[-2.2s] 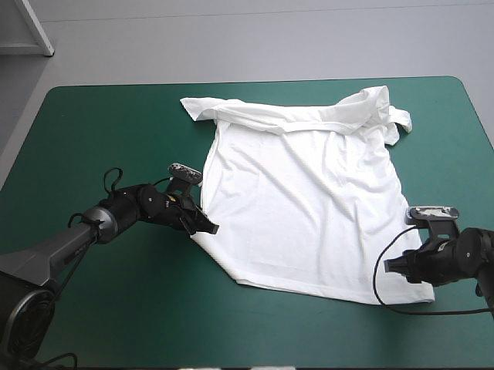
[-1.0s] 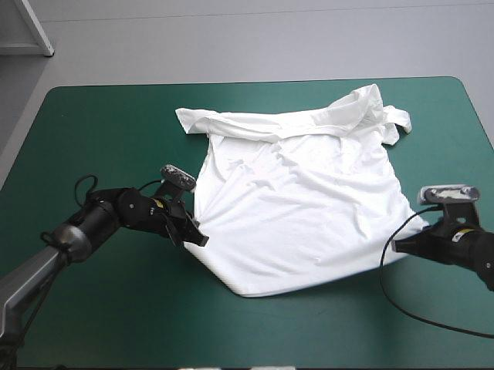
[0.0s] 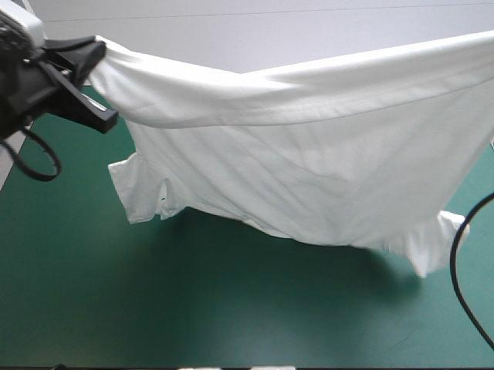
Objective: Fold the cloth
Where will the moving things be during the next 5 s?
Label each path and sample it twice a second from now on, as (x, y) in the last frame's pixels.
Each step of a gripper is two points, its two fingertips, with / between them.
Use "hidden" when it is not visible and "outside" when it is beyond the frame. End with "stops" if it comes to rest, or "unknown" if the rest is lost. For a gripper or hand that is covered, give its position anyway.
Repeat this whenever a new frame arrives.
white T-shirt: (301, 145) (267, 154) (281, 180) (289, 194) (283, 204) stops
left gripper: (103, 43)/(103, 50) outside (138, 18)/(137, 23) (198, 82)/(196, 86) (211, 114)/(208, 120) (206, 109)/(196, 126) (189, 125)/(179, 145) (167, 198)/(159, 220) (159, 234)/(152, 257) (163, 234)/(157, 256) (163, 235)/(158, 258)
right gripper: outside outside (486, 2)/(487, 8) (406, 39)/(406, 43) (382, 91)/(382, 96) (380, 78)/(383, 102) (391, 94)/(395, 123) (393, 168)/(398, 197) (393, 209)/(400, 238) (389, 218)/(403, 244) (389, 223)/(405, 248)

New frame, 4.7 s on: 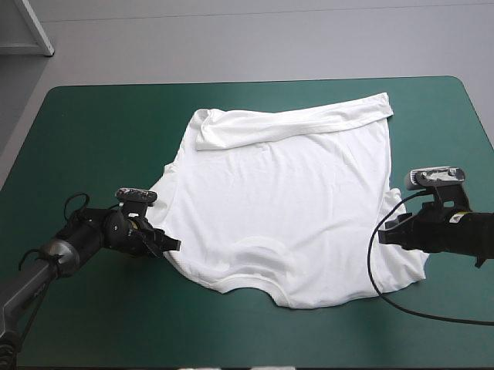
white T-shirt: (283, 204) (283, 204) (283, 204) (283, 204) (283, 204) (283, 204) (282, 204) (281, 183) (290, 138) (280, 134) (274, 164)
left gripper: (164, 234)/(159, 256) (161, 236)/(156, 259) (162, 233)/(157, 256) (167, 228)/(161, 250) (161, 231)/(156, 245) (158, 237)/(156, 243) (158, 238)/(156, 243) (165, 201)/(163, 206) (108, 57)/(107, 64) outside (134, 7)/(132, 12)
right gripper: (387, 223)/(404, 247) (391, 223)/(406, 249) (391, 224)/(406, 249) (389, 224)/(404, 249) (394, 238)/(407, 265) (399, 254)/(403, 282) (398, 258)/(399, 273) (397, 197)/(398, 202) (453, 60)/(452, 67) outside (442, 17)/(442, 23)

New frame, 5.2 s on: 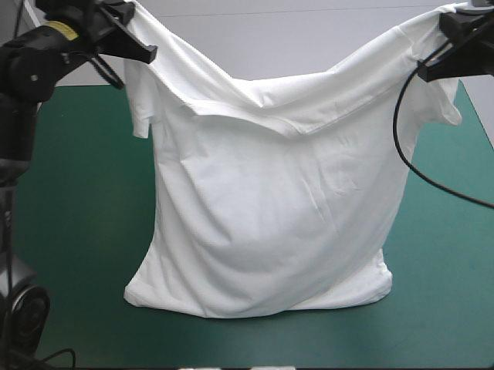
white T-shirt: (274, 177) (274, 151) (274, 161) stops
left gripper: (134, 7)/(132, 12) (167, 31)/(165, 36) (186, 92)/(184, 97) (175, 119)/(172, 129) (164, 146)/(160, 161) (153, 173)/(147, 194) (157, 199)/(152, 221) (166, 204)/(160, 222) (164, 209)/(161, 219) stops
right gripper: (442, 17)/(442, 23) (396, 38)/(396, 44) (371, 83)/(372, 89) (380, 88)/(383, 101) (389, 93)/(393, 112) (398, 98)/(404, 124) (411, 97)/(416, 127) (420, 101)/(425, 132) (395, 147)/(397, 172) (378, 180)/(377, 201) (377, 195)/(377, 216)

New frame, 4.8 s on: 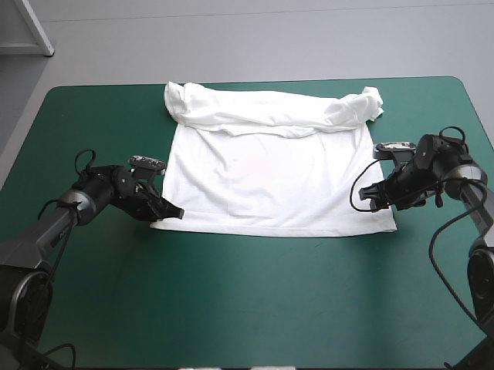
white T-shirt: (274, 161) (274, 161) (273, 160) (271, 145) (268, 110) (266, 97) (266, 107) (269, 62) (269, 115) (267, 165) (268, 192)
left gripper: (164, 213)/(161, 217) (164, 213)/(161, 217) (162, 206)/(160, 211) (147, 157)/(145, 161) (109, 51)/(108, 55) outside outside outside (142, 75)/(141, 80) (115, 172)/(113, 179) (122, 219)/(117, 233)
right gripper: (374, 188)/(374, 210) (378, 203)/(379, 220) (377, 199)/(378, 205) (394, 146)/(394, 151) (433, 47)/(433, 52) outside outside outside (383, 56)/(384, 62) (396, 184)/(397, 192) (394, 228)/(397, 246)

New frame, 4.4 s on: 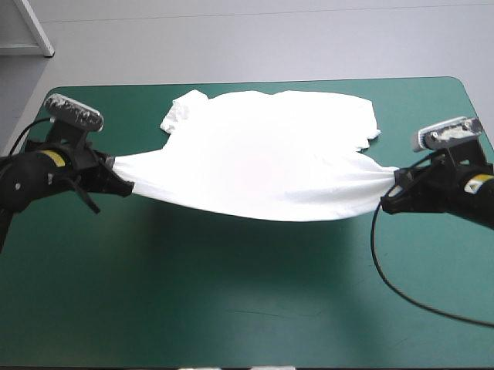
white T-shirt: (267, 158) (268, 185) (268, 212) (269, 234) stops
left gripper: (113, 160)/(112, 165) (121, 208)/(116, 219) (128, 255)/(121, 273) (136, 284)/(127, 307) (146, 244)/(139, 266) (156, 203)/(150, 225) (165, 172)/(160, 191) (166, 176)/(163, 187) (168, 180)/(165, 184) stops
right gripper: (396, 173)/(397, 178) (394, 217)/(397, 232) (393, 262)/(397, 287) (391, 291)/(396, 324) (389, 262)/(394, 293) (387, 234)/(392, 263) (385, 211)/(391, 239) (386, 210)/(391, 238) (383, 205)/(388, 232) (370, 182)/(373, 204) (371, 195)/(371, 200)

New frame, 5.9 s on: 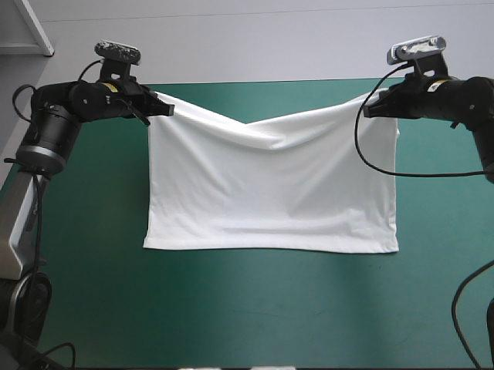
white T-shirt: (275, 180) (273, 147) (271, 114) (264, 87) (261, 130) (262, 165) (265, 199) (266, 217) stops
left gripper: (156, 95)/(154, 99) (152, 61)/(151, 66) (148, 27)/(147, 32) (137, 26)/(136, 31) (139, 111)/(138, 116) (142, 176)/(141, 181) (141, 230)/(139, 234) (138, 248)/(134, 264) (135, 228)/(130, 246) (131, 208)/(127, 228) (129, 196)/(124, 217)
right gripper: (380, 94)/(381, 99) (380, 61)/(381, 66) (380, 27)/(381, 33) (380, 23)/(381, 28) (375, 97)/(376, 102) (381, 180)/(382, 185) (385, 248)/(386, 253) (388, 270)/(390, 280) (392, 237)/(394, 255) (396, 205)/(399, 230) (398, 184)/(401, 214)

